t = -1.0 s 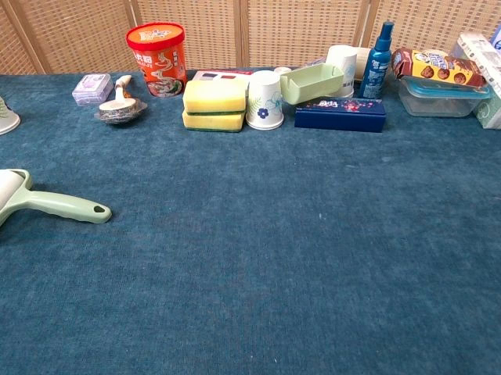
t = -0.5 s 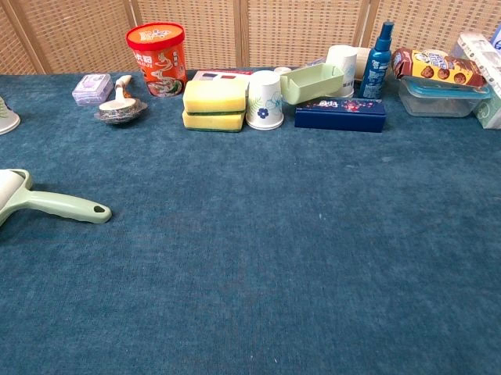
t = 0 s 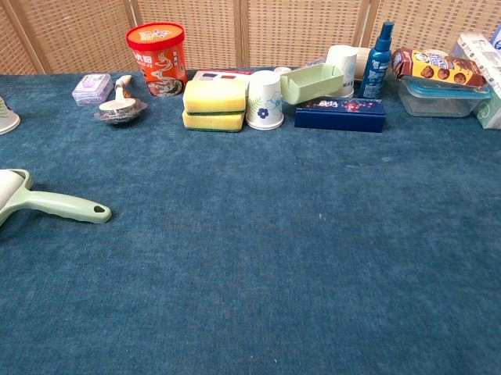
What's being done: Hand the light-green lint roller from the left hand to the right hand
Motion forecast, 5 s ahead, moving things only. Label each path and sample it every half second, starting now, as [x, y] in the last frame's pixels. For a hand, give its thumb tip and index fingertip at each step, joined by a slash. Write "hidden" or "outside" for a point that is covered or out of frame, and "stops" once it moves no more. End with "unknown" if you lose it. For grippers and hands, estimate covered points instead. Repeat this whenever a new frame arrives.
light-green lint roller: [28, 202] [28, 202] [28, 202] [36, 189] [100, 154] [202, 134] [257, 142] [287, 136] [304, 135] [297, 147] [311, 152]
left robot hand: outside [0, 231]/[8, 146] [0, 237]/[24, 162] [0, 232]/[36, 152] [53, 205]/[99, 117] [154, 190]/[194, 97] [204, 204]/[239, 111] [232, 202]/[262, 105] [247, 204]/[273, 107] [243, 209]/[267, 116] [258, 217]/[276, 127]
right robot hand: outside outside outside outside outside [496, 204]/[472, 91] [471, 211]/[431, 96] [438, 220]/[409, 114] [420, 219]/[395, 115] [425, 205]/[403, 105] [397, 191]/[373, 86]

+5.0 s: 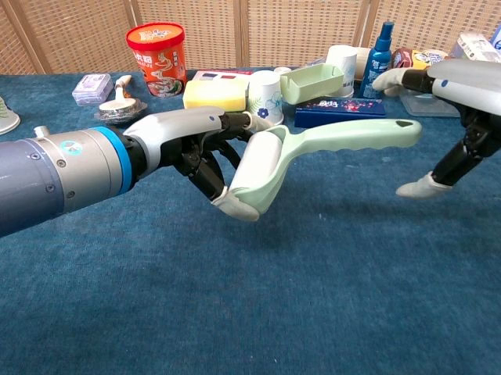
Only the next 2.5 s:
light-green lint roller: [311, 152] [321, 149] [323, 153] [329, 157] [348, 151] [379, 131]
left robot hand: [258, 217]/[276, 127] [267, 215]/[283, 125] [267, 215]/[284, 127] [263, 214]/[281, 128] [242, 199]/[265, 111] [99, 147]/[131, 53]
right robot hand: [397, 191]/[373, 86] [381, 172]/[349, 107] [397, 154]/[371, 164] [406, 158]/[381, 173] [424, 151]/[398, 166] [457, 132]/[427, 149]

